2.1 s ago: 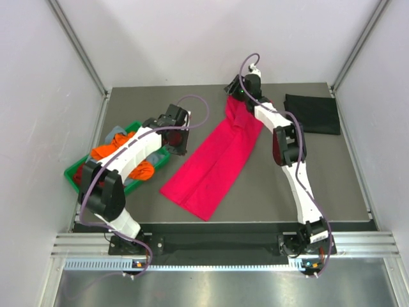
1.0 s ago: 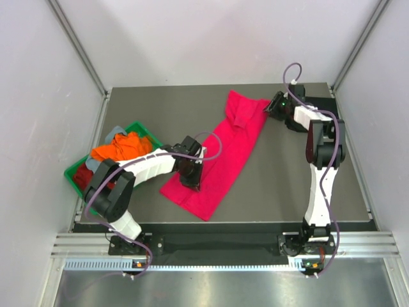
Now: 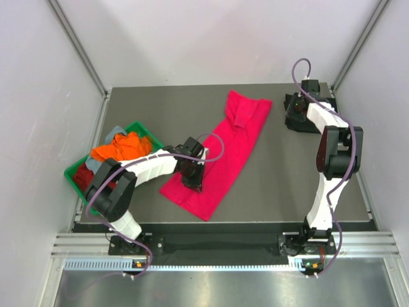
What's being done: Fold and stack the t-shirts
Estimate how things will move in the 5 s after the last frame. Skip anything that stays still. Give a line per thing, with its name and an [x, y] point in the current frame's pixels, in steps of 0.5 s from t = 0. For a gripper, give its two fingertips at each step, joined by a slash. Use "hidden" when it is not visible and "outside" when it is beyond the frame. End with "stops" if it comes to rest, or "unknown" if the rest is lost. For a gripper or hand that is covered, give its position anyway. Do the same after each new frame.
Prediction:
bright pink t-shirt: [218, 158] [218, 158] [218, 158] [218, 158] [218, 158] [221, 155] [224, 152] [224, 152] [224, 152] [224, 152] [227, 153]
robot's left gripper: [199, 191]/[201, 192] [201, 188]/[203, 189] [201, 187]/[203, 187] [200, 187]/[202, 187] [207, 198]/[209, 198] [223, 197]/[225, 197] [227, 168]/[230, 168] [189, 158]/[191, 158] [189, 163]/[191, 163] [189, 163]/[191, 163] [185, 166]/[187, 166]
robot's right gripper: [287, 116]/[292, 118] [287, 124]/[292, 125] [291, 123]/[294, 124] [272, 110]/[278, 112] [263, 108]/[268, 111] [263, 101]/[264, 102] [264, 101]/[268, 104] [254, 123]/[262, 128] [233, 192]/[241, 196] [222, 205]/[230, 209] [231, 212]/[231, 212]

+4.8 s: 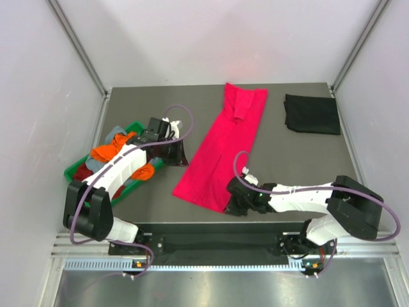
bright pink t-shirt: [224, 152] [233, 157] stops
robot's left gripper: [186, 165]/[188, 165] [191, 190]/[194, 191] [195, 204]/[198, 205] [200, 212]/[200, 212] [200, 212]/[200, 212] [196, 212]/[198, 212] [195, 210]/[199, 210] stops
robot's right gripper: [224, 210]/[225, 210] [249, 218]/[250, 218] [249, 211]/[253, 212] [224, 203]/[230, 205] [221, 209]/[226, 210] [224, 213]/[224, 213] [224, 210]/[227, 210] [221, 213]/[225, 214] [223, 215]/[223, 215] [222, 214]/[222, 214] [227, 215]/[227, 215]

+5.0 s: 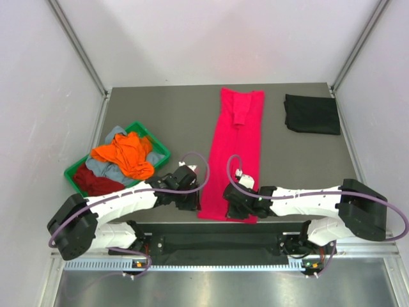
robot's left gripper: [196, 210]/[201, 210] [198, 211]/[202, 211] [201, 214]/[201, 214] [201, 217]/[201, 216] [201, 219]/[201, 219] [203, 221]/[203, 221] stops
robot's right gripper: [227, 215]/[227, 215] [227, 215]/[227, 215] [229, 216]/[229, 216] [229, 216]/[232, 216] [229, 196]/[234, 197] [229, 136]/[231, 136] [220, 119]/[220, 119] [219, 107]/[219, 107] stops

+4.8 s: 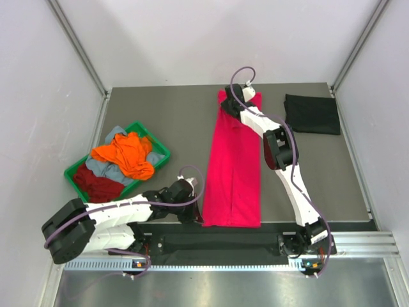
bright pink t-shirt: [235, 162] [235, 162] [235, 162] [235, 162] [235, 162] [235, 162] [235, 162] [235, 160] [235, 153] [236, 141] [236, 137]
robot's left gripper: [203, 223]/[203, 223] [199, 222]/[202, 221] [196, 216]/[201, 216] [199, 219]/[204, 219] [200, 221]/[205, 221] [199, 221]/[204, 221] [200, 222]/[203, 222] [202, 222]/[202, 222] [211, 196]/[211, 196] [213, 156]/[213, 156] [213, 142]/[213, 142]
robot's right gripper: [223, 105]/[223, 105] [223, 100]/[225, 102] [254, 126]/[260, 128] [265, 195]/[272, 197] [259, 217]/[266, 219] [255, 222]/[262, 224] [256, 223]/[260, 225] [257, 221]/[258, 221] [254, 194]/[254, 194] [256, 161]/[256, 161] [258, 143]/[258, 143]

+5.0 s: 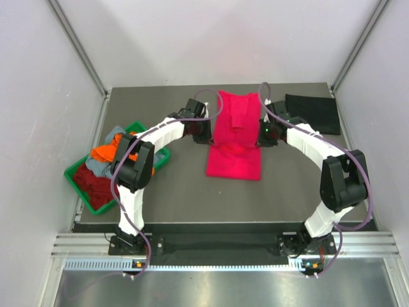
bright pink t-shirt: [236, 137] [236, 133] [236, 132] [236, 132] [236, 132] [236, 132] [238, 134] [237, 145] stops
robot's left gripper: [213, 143]/[213, 143] [213, 131]/[213, 131] [215, 130]/[215, 130] [209, 124]/[213, 124] [204, 149]/[209, 148] [206, 168]/[211, 167] [209, 170]/[209, 170] [211, 186]/[211, 186] [206, 171]/[211, 171] [212, 151]/[216, 151] [206, 139]/[211, 139]
robot's right gripper: [257, 145]/[257, 145] [259, 131]/[259, 131] [258, 130]/[258, 130] [259, 126]/[265, 128] [260, 148]/[267, 151] [257, 168]/[264, 171] [263, 174]/[263, 174] [266, 186]/[266, 186] [267, 174]/[270, 175] [259, 152]/[260, 152] [256, 142]/[258, 143]

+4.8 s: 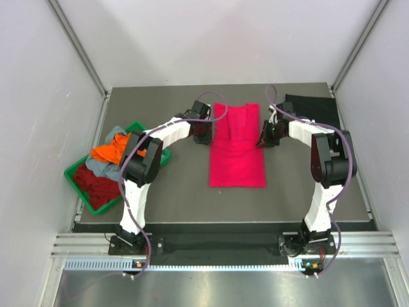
robot's left gripper: [208, 144]/[212, 144] [207, 122]/[213, 121] [209, 118]/[215, 117] [209, 110]/[216, 109] [214, 108]/[214, 108] [215, 106]/[215, 106] [208, 103]/[211, 102] [198, 127]/[202, 126] [201, 173]/[206, 173] [204, 184]/[209, 183] [204, 182]/[210, 180]
robot's right gripper: [257, 146]/[258, 146] [255, 130]/[260, 131] [251, 121]/[255, 122] [225, 156]/[226, 156] [215, 173]/[215, 173] [211, 180]/[211, 180] [211, 167]/[216, 167] [256, 164]/[264, 168] [262, 182]/[269, 186] [265, 185]/[265, 185] [266, 185]/[271, 190]

